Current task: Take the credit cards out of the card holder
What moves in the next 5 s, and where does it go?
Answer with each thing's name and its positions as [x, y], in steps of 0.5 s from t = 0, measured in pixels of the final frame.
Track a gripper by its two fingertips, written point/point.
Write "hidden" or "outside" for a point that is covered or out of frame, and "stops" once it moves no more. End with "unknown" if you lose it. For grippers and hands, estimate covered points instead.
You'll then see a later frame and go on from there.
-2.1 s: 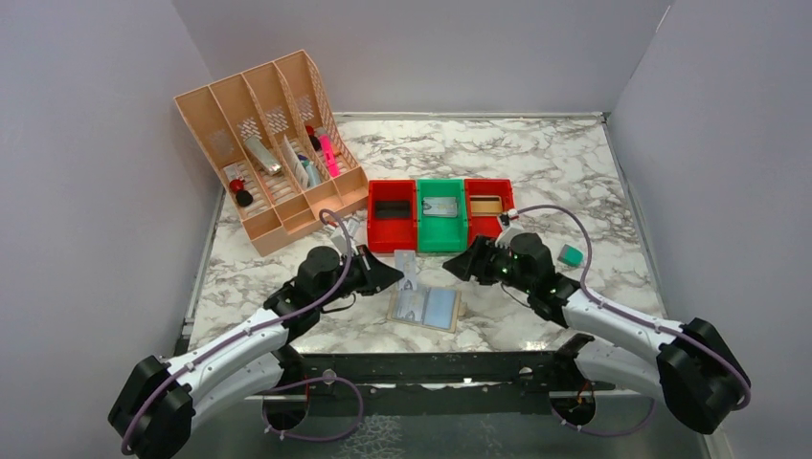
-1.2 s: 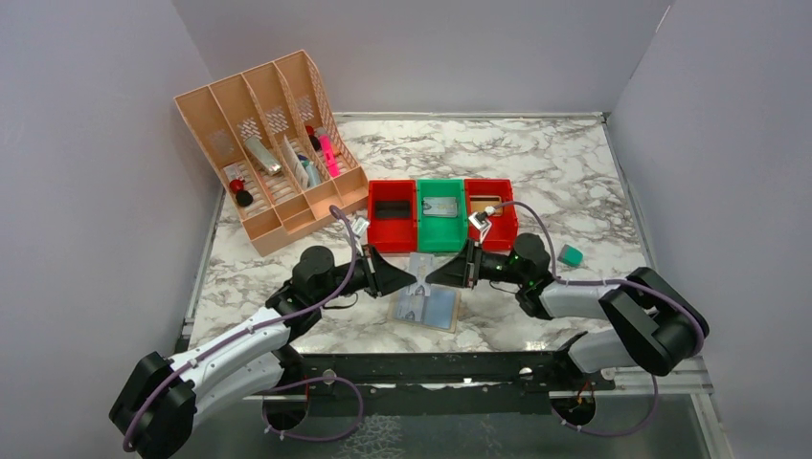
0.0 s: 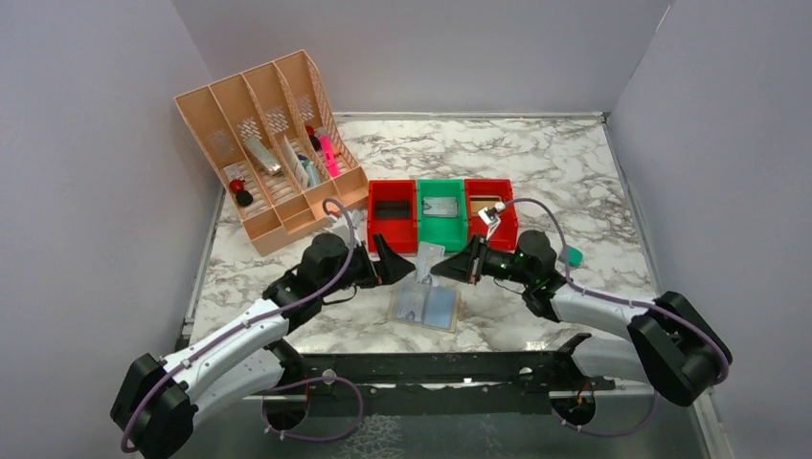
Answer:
silver credit card: [429, 262] [453, 223] [453, 214] [441, 209] hidden hidden hidden hidden hidden hidden hidden
robot's left gripper: [389, 268]/[414, 266] [340, 236]/[377, 238] [317, 245]/[356, 245] [315, 246]/[354, 245] [315, 246]/[354, 246] [316, 247]/[355, 248] [322, 250]/[359, 254] stops
robot's right gripper: [432, 269]/[432, 269] [453, 228]/[453, 228] [454, 219]/[454, 219] [447, 200]/[447, 200] [450, 201]/[450, 201] [451, 200]/[452, 199] [450, 207]/[455, 199] [444, 209]/[451, 198] [437, 211]/[449, 201] [435, 229]/[446, 227] [437, 219]/[450, 218]

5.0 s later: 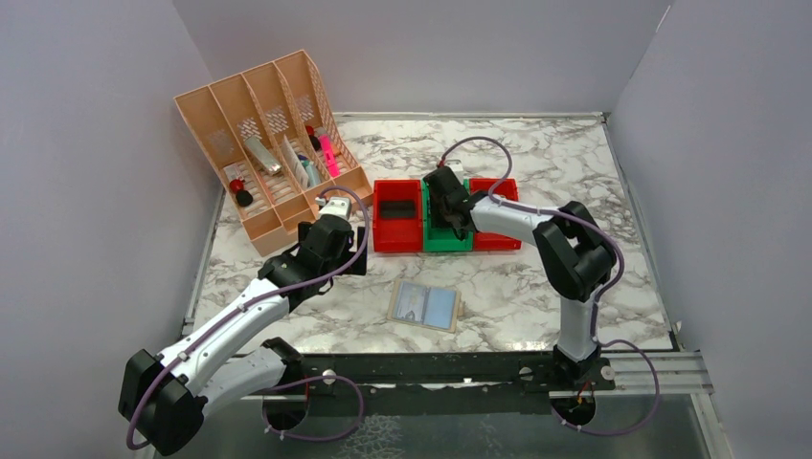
robot's right gripper: [436, 219]/[449, 218] [436, 214]/[452, 213] [431, 208]/[449, 206] [433, 273]/[445, 271] [413, 306]/[423, 304] [421, 295]/[432, 293] [425, 292]/[436, 289] [442, 299]/[454, 297] [450, 286]/[468, 284] [463, 307]/[480, 307] [473, 294]/[473, 294]

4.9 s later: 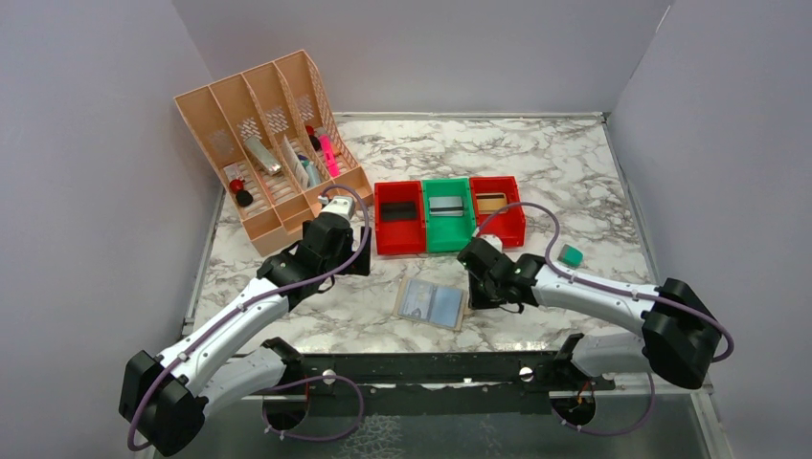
robot's left gripper: [331, 252]/[367, 256] [331, 252]/[368, 257] [362, 255]/[388, 260] [406, 285]/[415, 286] [413, 305]/[422, 307] [413, 305]/[418, 306] [414, 305]/[417, 305] [414, 304]/[417, 305] [409, 302]/[412, 303] [406, 302]/[410, 303] [415, 296]/[422, 298]
robot's right gripper: [472, 303]/[472, 303] [465, 278]/[478, 275] [431, 291]/[440, 290] [426, 299]/[433, 299] [427, 300]/[433, 300] [430, 301]/[432, 301] [441, 298]/[441, 298] [435, 301]/[438, 302] [438, 301]/[438, 301] stops

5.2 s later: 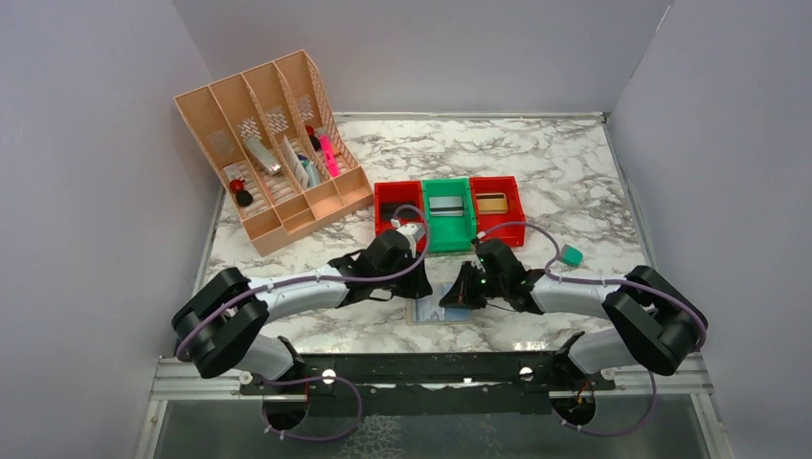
silver credit card: [430, 303] [431, 303] [436, 303] [436, 303] [437, 303] [439, 302] [439, 302] [439, 302] [440, 302] [447, 295] [456, 279]
robot's left gripper: [425, 290]/[432, 292] [422, 295]/[428, 297] [419, 296]/[425, 297] [419, 301]/[427, 303] [426, 305]/[431, 307] [430, 306]/[432, 307] [430, 306]/[432, 307] [430, 306]/[432, 306] [430, 306]/[432, 306] [429, 306]/[432, 307] [416, 286]/[437, 295]
robot's right gripper: [443, 304]/[443, 304] [443, 303]/[443, 303] [447, 301]/[449, 302] [442, 300]/[446, 301] [444, 300]/[446, 301] [445, 301]/[446, 302] [441, 303]/[443, 305] [443, 304]/[443, 305] [444, 303]/[446, 304] [453, 295]/[453, 295] [461, 280]/[461, 280]

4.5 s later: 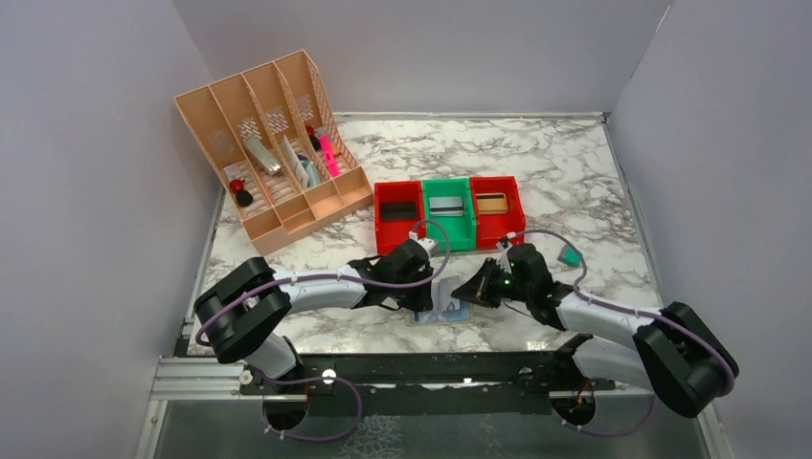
silver credit card: [448, 294] [457, 278] [459, 261] [458, 224] [454, 210] hidden hidden hidden hidden hidden hidden
robot's left gripper: [429, 306]/[432, 307] [413, 284]/[437, 293] [340, 240]/[377, 243] [326, 242]/[364, 245] [327, 244]/[365, 248] stops
robot's right gripper: [453, 295]/[453, 295] [461, 280]/[461, 280] [464, 266]/[464, 266] [461, 225]/[461, 225] [455, 212]/[455, 212] [453, 200]/[453, 200] [447, 195]/[447, 195] [446, 200]/[446, 200] [445, 206]/[446, 202] [445, 210]/[447, 200] [439, 205]/[457, 178]

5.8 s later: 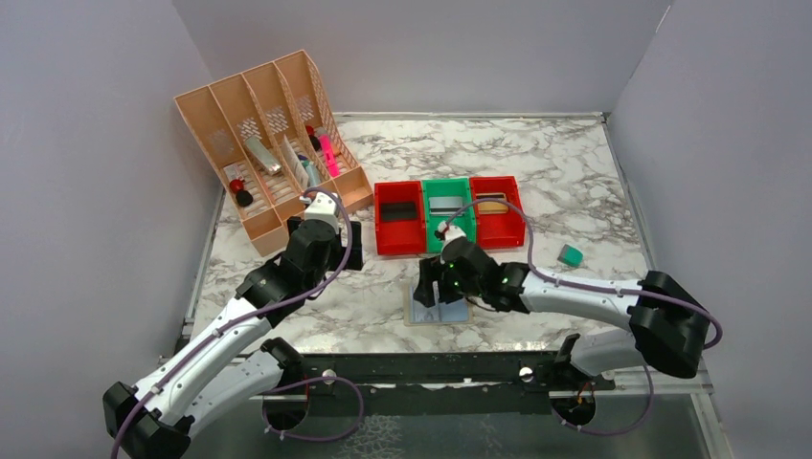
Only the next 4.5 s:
robot's left gripper: [321, 240]/[360, 244] [322, 241]/[361, 245] [322, 241]/[361, 245] [322, 241]/[361, 245] [324, 243]/[362, 247] [360, 263]/[391, 264] [391, 281]/[408, 280] [404, 294]/[416, 293] [413, 303]/[421, 303] [420, 301]/[428, 301]
robot's right gripper: [416, 293]/[438, 286] [422, 301]/[442, 297] [419, 302]/[434, 298] [424, 298]/[425, 298] [423, 298]/[423, 298] [424, 296]/[424, 296] [426, 297]/[426, 297] [427, 296]/[427, 296] [428, 297]/[428, 297] [431, 296]/[439, 297]

